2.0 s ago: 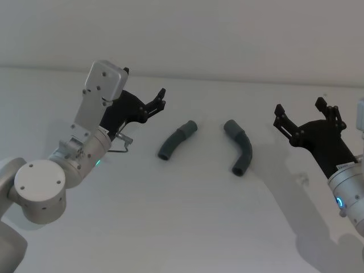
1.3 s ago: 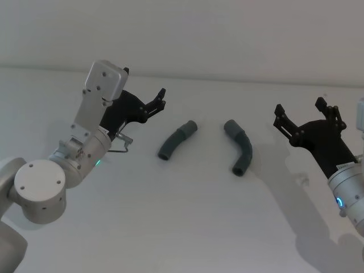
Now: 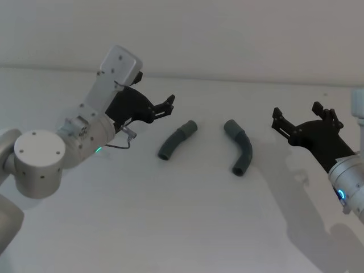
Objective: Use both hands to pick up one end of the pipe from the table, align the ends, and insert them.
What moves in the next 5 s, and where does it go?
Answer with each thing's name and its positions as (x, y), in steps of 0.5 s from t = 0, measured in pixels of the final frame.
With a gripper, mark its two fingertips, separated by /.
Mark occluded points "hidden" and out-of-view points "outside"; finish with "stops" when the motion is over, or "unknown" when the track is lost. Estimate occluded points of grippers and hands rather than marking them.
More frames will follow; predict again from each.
robot's left gripper: (142, 75)/(172, 98) (147, 85)/(176, 109) (151, 105)/(180, 127) (155, 113)/(184, 135) (158, 116)/(186, 138) (161, 119)/(188, 141) (161, 120)/(188, 142) (160, 121)/(187, 143) (159, 123)/(186, 143) (164, 126)/(185, 142) (166, 128)/(182, 140)
robot's right gripper: (275, 110)/(314, 102) (266, 116)/(303, 108) (248, 124)/(284, 115) (237, 132)/(272, 120) (232, 144)/(265, 130) (231, 150)/(263, 135) (229, 151)/(261, 135) (228, 149)/(259, 134) (228, 147)/(259, 132) (231, 143)/(255, 133) (239, 140)/(248, 135)

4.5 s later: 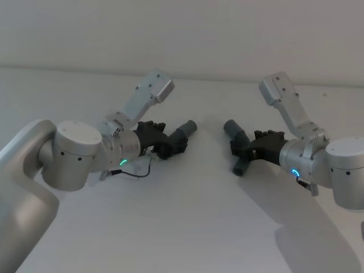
gray hose with white connector: (179, 137) (177, 136) (175, 135) (174, 134) (173, 134) (172, 132) (171, 121) (171, 107) (174, 97) (180, 93) (187, 101)
gray hose with wide socket: (242, 146) (245, 145) (245, 145) (245, 145) (245, 145) (246, 145) (257, 137) (275, 123) (291, 113) (289, 114) (284, 117)
robot's left gripper: (164, 126)/(185, 142) (166, 128)/(182, 140) (166, 129)/(180, 140) (167, 131)/(179, 139) (168, 131)/(178, 138) (168, 131)/(177, 138) (167, 118)/(176, 126) (167, 102)/(175, 112) (169, 90)/(176, 102) (175, 84)/(179, 98) (185, 88)/(186, 101)
robot's right gripper: (231, 143)/(255, 133) (239, 140)/(248, 135) (241, 139)/(247, 136) (241, 139)/(247, 136) (241, 139)/(247, 136) (241, 139)/(247, 136) (251, 131)/(258, 127) (271, 117)/(277, 113) (286, 109)/(292, 103) (284, 113)/(289, 106) (272, 123)/(276, 116)

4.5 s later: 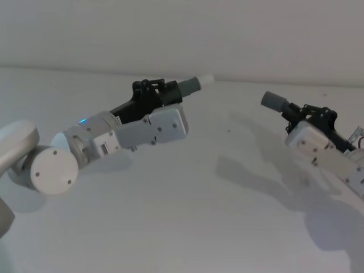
gray hose with white connector: (180, 93) (187, 101) (194, 109) (196, 113) (197, 115) stops
gray hose with wide socket: (289, 114) (284, 117) (279, 120) (276, 125) (273, 130) (270, 136) (268, 135) (266, 132) (263, 129) (262, 127) (262, 126)
robot's left gripper: (175, 84)/(179, 98) (185, 88)/(186, 101) (193, 99)/(191, 111) (196, 105)/(192, 116) (196, 107)/(192, 118) stops
robot's right gripper: (284, 113)/(289, 106) (272, 123)/(276, 116) (273, 120)/(277, 113) (279, 127)/(283, 120) (272, 139)/(275, 132) (268, 137)/(271, 130) (267, 135)/(270, 128) (262, 135)/(265, 127) (260, 130)/(263, 123) stops

